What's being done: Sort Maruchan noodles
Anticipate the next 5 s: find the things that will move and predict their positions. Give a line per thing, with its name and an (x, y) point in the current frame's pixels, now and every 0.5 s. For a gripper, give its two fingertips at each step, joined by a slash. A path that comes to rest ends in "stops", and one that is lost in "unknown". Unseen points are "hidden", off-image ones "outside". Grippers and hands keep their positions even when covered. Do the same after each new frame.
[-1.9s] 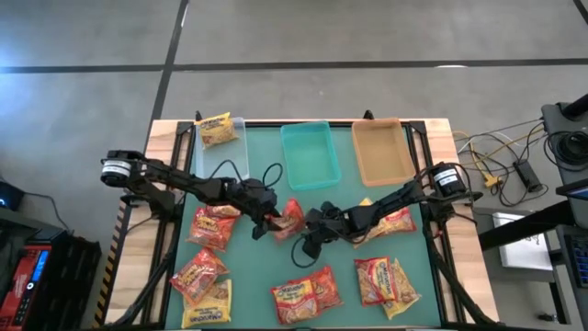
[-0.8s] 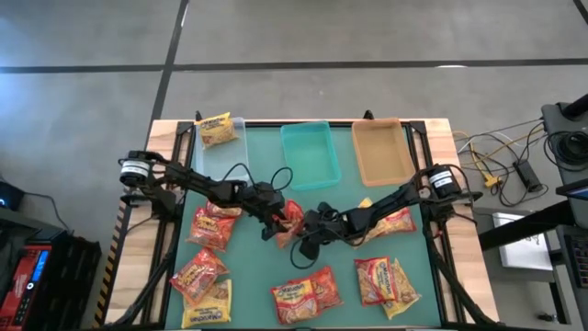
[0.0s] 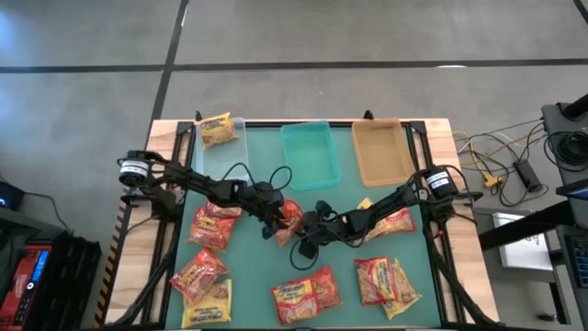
robot's left gripper: (286, 222)/(287, 227) (288, 223)/(288, 225) (292, 221)/(292, 223) (300, 216)/(300, 218) (295, 212)/(295, 214) (276, 208)/(276, 210) (275, 209)/(276, 216) (276, 209)/(278, 219) (277, 209)/(278, 219) (280, 206)/(283, 215) (283, 206)/(287, 214)
robot's right gripper: (294, 228)/(298, 219) (301, 235)/(305, 226) (307, 243)/(312, 234) (313, 255)/(317, 246) (312, 252)/(316, 242) (308, 235)/(314, 226) (309, 233)/(315, 224) (304, 233)/(310, 224) stops

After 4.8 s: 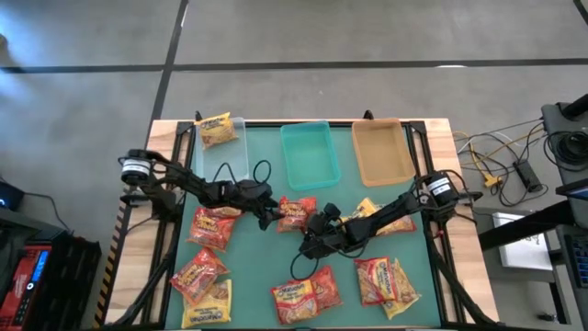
red-orange noodle packet: (297, 214) (297, 215) (299, 216) (299, 219) (302, 208) (304, 179) (303, 136) (301, 133) (300, 130) (299, 129) (302, 135)
robot's left gripper: (281, 206)/(284, 215) (292, 209)/(295, 218) (294, 213)/(296, 218) (294, 218)/(295, 221) (295, 212)/(295, 216) (302, 180)/(303, 185) (294, 134)/(296, 139) (292, 131)/(294, 136) (296, 131)/(298, 136) (290, 124)/(294, 129) (297, 127)/(299, 134)
robot's right gripper: (305, 230)/(311, 221) (305, 230)/(310, 220) (304, 230)/(309, 220) (305, 242)/(309, 232) (308, 254)/(311, 243) (306, 251)/(309, 240) (312, 243)/(315, 232) (312, 224)/(317, 213) (311, 220)/(316, 210) (314, 220)/(320, 210) (323, 222)/(329, 213)

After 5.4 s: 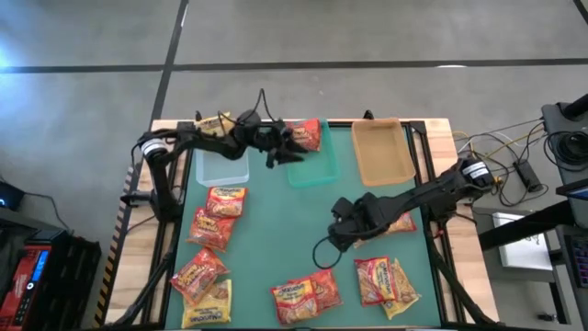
robot's left gripper: (307, 152)/(303, 158) (299, 197)/(292, 205) (276, 236)/(271, 246) (265, 273)/(258, 283) (269, 301)/(262, 311) (271, 312)/(266, 320) (273, 305)/(270, 311) (277, 298)/(275, 302) (274, 311)/(273, 315) (280, 317)/(278, 321) (289, 291)/(288, 296)
robot's right gripper: (343, 227)/(350, 218) (348, 245)/(357, 237) (316, 270)/(322, 262) (307, 282)/(313, 273) (303, 287)/(308, 278) (301, 291)/(306, 282) (301, 292)/(306, 283) (301, 292)/(306, 283) (301, 292)/(306, 283) (301, 292)/(306, 283) (298, 284)/(302, 274)

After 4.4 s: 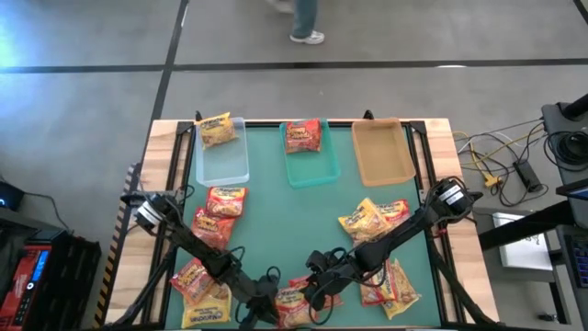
red and yellow noodle packet: (295, 307) (300, 297) (305, 287) (307, 275) (304, 259) (301, 246) stops
red-orange noodle packet: (317, 292) (323, 293) (329, 293) stops
robot's left gripper: (280, 319)/(278, 324) (288, 293)/(287, 298) (293, 278)/(292, 283) (297, 268)/(297, 272) (293, 230)/(294, 234) (288, 247)/(289, 252) (288, 246)/(289, 251) (282, 249)/(284, 253) stops
robot's right gripper: (301, 292)/(306, 283) (299, 287)/(304, 277) (298, 273)/(304, 267) (305, 268)/(313, 263) (298, 240)/(305, 234) (306, 233)/(314, 227) (307, 235)/(314, 228) (308, 233)/(315, 226) (301, 233)/(310, 226) (297, 239)/(307, 230) (293, 247)/(302, 239)

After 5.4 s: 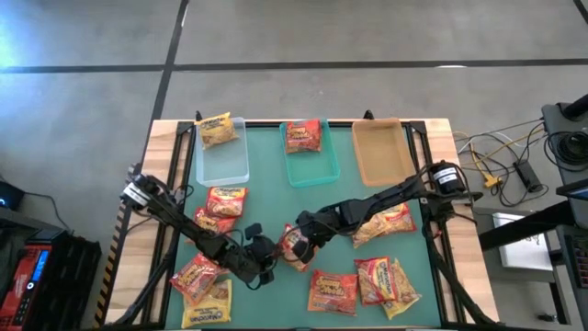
red and yellow noodle packet: (298, 247) (296, 247) (298, 248) (299, 250) (300, 241) (302, 233) (321, 191) (356, 140) (368, 133) (370, 135) (371, 137)
robot's left gripper: (281, 247)/(283, 251) (282, 245)/(283, 249) (283, 246)/(285, 250) (284, 244)/(286, 249) (281, 237)/(282, 241) (276, 230)/(278, 235) (275, 214)/(277, 218) (274, 185)/(276, 189) (270, 185)/(272, 189) (268, 174)/(271, 178) (270, 168)/(273, 172)
robot's right gripper: (295, 254)/(303, 244) (296, 254)/(303, 246) (296, 254)/(303, 248) (298, 254)/(302, 250) (300, 254)/(303, 250) (308, 241)/(311, 236) (329, 202)/(331, 196) (365, 137)/(367, 130) (377, 134)/(378, 128) (377, 136)/(377, 130) (376, 130)/(376, 121)

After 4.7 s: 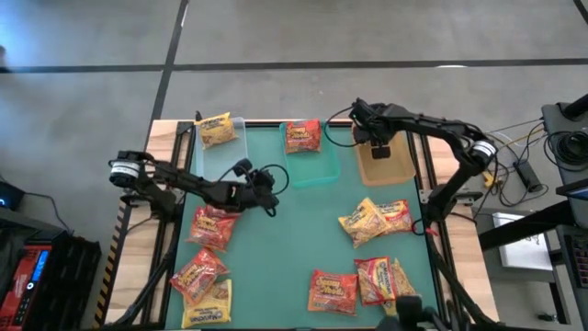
yellow noodle packet: (364, 222) (364, 222) (364, 222) (364, 222) (364, 222) (364, 222) (363, 222) (353, 224) (337, 228) (320, 233) (318, 234)
robot's left gripper: (269, 170)/(271, 174) (270, 167)/(273, 170) (270, 167)/(273, 170) (281, 185)/(283, 189) (287, 220)/(288, 225) (285, 237)/(286, 242) (283, 246)/(284, 250) (285, 246)/(285, 251) (289, 247)/(289, 252) (290, 247)/(290, 252) (291, 240)/(292, 250)
robot's right gripper: (376, 135)/(376, 128) (375, 117)/(376, 108) (371, 113)/(374, 105) (334, 142)/(339, 135) (324, 199)/(329, 192) (344, 235)/(354, 226) (357, 235)/(368, 227) (366, 237)/(376, 229) (332, 248)/(338, 238) (317, 246)/(321, 234) (322, 246)/(328, 235)

